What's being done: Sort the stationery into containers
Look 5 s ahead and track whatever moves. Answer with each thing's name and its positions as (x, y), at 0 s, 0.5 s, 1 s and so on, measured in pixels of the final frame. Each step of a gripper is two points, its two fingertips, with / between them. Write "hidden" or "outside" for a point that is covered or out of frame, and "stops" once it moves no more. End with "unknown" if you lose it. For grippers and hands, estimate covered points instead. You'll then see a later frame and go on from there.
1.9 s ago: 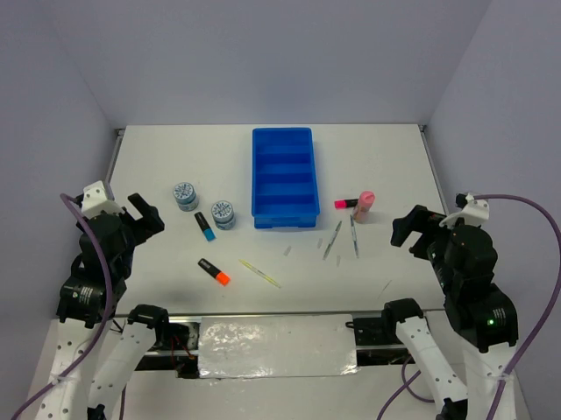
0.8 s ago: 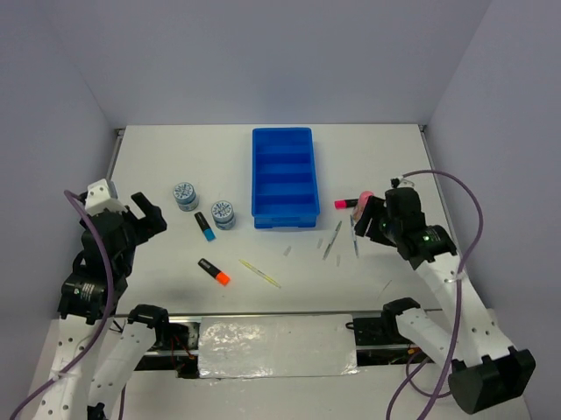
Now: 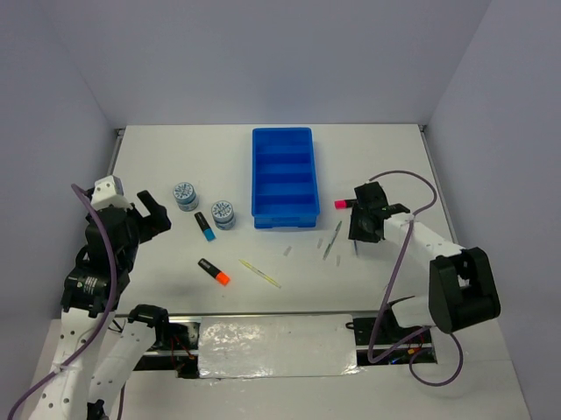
green pen: (332, 240) (332, 240) (331, 239) (331, 239) (331, 239) (331, 239) (332, 239) (334, 241) (332, 239) (330, 239) (346, 234)
robot's right gripper: (353, 237)/(363, 239) (351, 234)/(360, 235) (349, 232)/(359, 234) (352, 220)/(365, 222) (335, 229)/(346, 231) (334, 234)/(344, 238) (331, 230)/(341, 233) (333, 235)/(339, 237) (333, 234)/(337, 236) (331, 234)/(334, 235) (336, 226)/(339, 227)

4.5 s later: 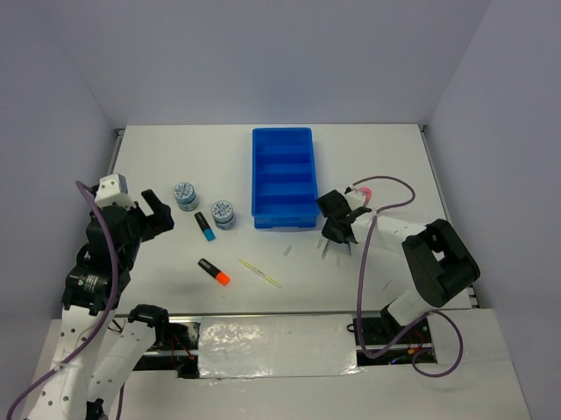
green pen: (330, 239) (347, 234) (364, 228) (373, 229) (371, 232) (369, 231) (367, 233) (356, 236) (316, 246) (288, 253) (275, 253)
clear pen cap: (288, 250) hidden hidden hidden hidden hidden hidden hidden (252, 192) (254, 204) (253, 207)
robot's left gripper: (136, 217)/(168, 205) (143, 216)/(175, 206) (242, 229)/(272, 234) (273, 238)/(293, 244) (280, 241)/(297, 248) (277, 246)/(291, 251) (284, 248)/(292, 251) (284, 249)/(285, 250) (252, 187)/(253, 187) (258, 207)/(258, 207) (251, 204)/(252, 204)
robot's right gripper: (331, 234)/(334, 235) (336, 223)/(339, 224) (352, 213)/(355, 213) (372, 221)/(375, 222) (368, 222)/(371, 223) (366, 222)/(369, 222) (364, 223)/(367, 224) (353, 227)/(356, 227) (313, 238)/(315, 237) (280, 251)/(280, 249) (270, 247)/(272, 245)

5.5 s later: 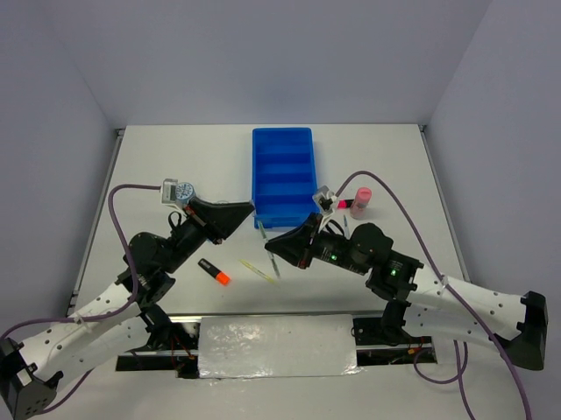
green pen: (269, 250) (266, 247) (266, 247) (264, 243) (262, 239) (260, 232) (260, 230) (259, 227) (258, 228) (256, 228) (250, 218)
clear pen cap: (253, 208) (253, 208) (253, 209) (253, 209) (252, 209) (253, 204) (254, 202) (254, 199) (252, 200) (251, 200) (244, 191)
robot's left gripper: (251, 204)/(251, 204) (251, 204)/(251, 205) (251, 205)/(252, 206) (251, 205)/(251, 205) (250, 206)/(251, 206) (255, 207)/(258, 210) (263, 214)/(264, 215) (263, 212)/(264, 214) (251, 188)/(262, 203) (257, 192)/(259, 194) (252, 184)/(254, 186)
robot's right gripper: (265, 243)/(266, 241) (262, 241)/(263, 239) (262, 240)/(263, 239) (260, 237)/(261, 235) (258, 231)/(259, 229) (257, 226)/(259, 224) (257, 225)/(259, 223) (252, 233)/(252, 233) (250, 235)/(251, 233) (250, 235)/(251, 233) (243, 223)/(245, 221)

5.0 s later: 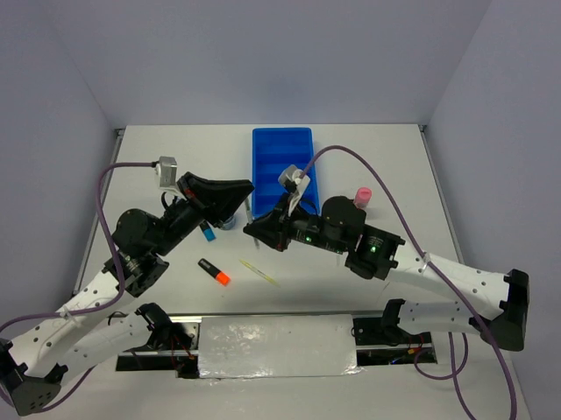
green pen: (251, 219) (246, 213) (242, 208) (257, 201) (280, 186) (288, 189) (288, 195) hidden hidden hidden hidden
clear pen cap: (245, 191) (235, 187) (237, 179) (252, 173) (261, 171) (264, 182) (266, 192) hidden hidden hidden hidden
robot's left gripper: (253, 185)/(255, 187) (242, 178)/(244, 180) (255, 178)/(264, 183) (209, 140)/(244, 138) (174, 201)/(209, 203) (171, 208)/(206, 211) stops
robot's right gripper: (244, 225)/(245, 223) (239, 217)/(241, 215) (231, 214)/(232, 212) (246, 209)/(248, 208) (285, 190)/(287, 187) (292, 197)/(293, 195) (293, 198)/(294, 195) (291, 204)/(294, 191) (293, 164)/(304, 152) (317, 193)/(337, 187) (337, 229)/(350, 228)

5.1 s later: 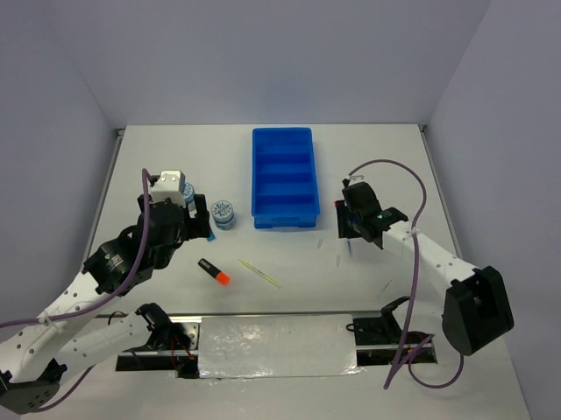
blue pen: (348, 235) (347, 236) (346, 237) (345, 237) (345, 228) (355, 211) (381, 210) (396, 212) (393, 214) stops
robot's left gripper: (173, 211)/(208, 211) (175, 211)/(210, 213) (174, 211)/(209, 213) (174, 211)/(210, 213) (175, 211)/(210, 213) (186, 212)/(220, 214) (273, 230)/(301, 236) (327, 244)/(345, 249) (327, 251)/(343, 256) (330, 255)/(342, 259) (332, 260)/(336, 262)
robot's right gripper: (341, 230)/(352, 229) (342, 234)/(354, 231) (340, 236)/(352, 234) (342, 237)/(346, 236) (342, 236)/(345, 235) (350, 206)/(353, 205) (375, 211)/(378, 211) (394, 210)/(398, 210) (390, 213)/(393, 213) stops

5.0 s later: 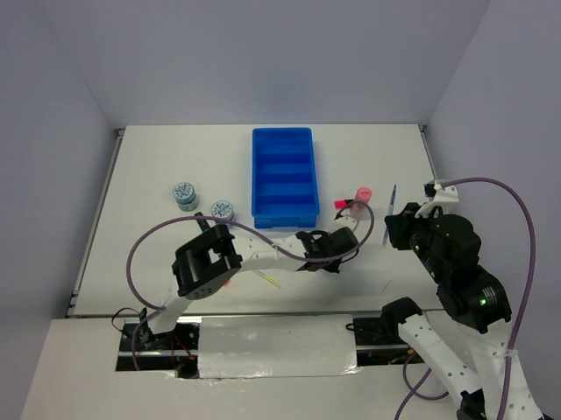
robot's left gripper: (330, 261)/(334, 263) (297, 274)/(300, 277) (301, 274)/(304, 279) (300, 267)/(309, 281) (294, 251)/(316, 273) (275, 258)/(308, 249) (299, 267)/(327, 251) (280, 273)/(308, 265) (283, 271)/(309, 265) (285, 275)/(310, 270) (289, 275)/(306, 272)

